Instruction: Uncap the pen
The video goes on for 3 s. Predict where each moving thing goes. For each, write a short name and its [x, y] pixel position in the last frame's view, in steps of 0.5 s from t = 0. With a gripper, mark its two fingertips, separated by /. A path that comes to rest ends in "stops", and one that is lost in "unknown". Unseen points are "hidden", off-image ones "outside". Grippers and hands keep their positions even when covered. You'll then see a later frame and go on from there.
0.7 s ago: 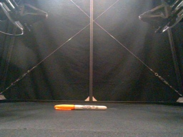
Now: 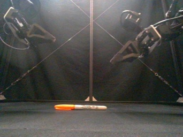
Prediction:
marker pen with orange cap: [80, 108] [80, 108] [80, 108] [80, 101] [80, 88] [80, 81] [81, 81]
robot's left gripper: [48, 37]/[47, 36] [51, 49]/[44, 40] [54, 54]/[47, 46] [59, 59]/[53, 51] [65, 70]/[60, 64] [64, 77]/[60, 72] [64, 77]/[62, 75]
robot's right gripper: [115, 54]/[114, 56] [101, 77]/[97, 80] [100, 95]/[98, 95] [99, 97]/[98, 97] [96, 76]/[96, 77] [96, 73]/[96, 74] [98, 74]/[97, 75]

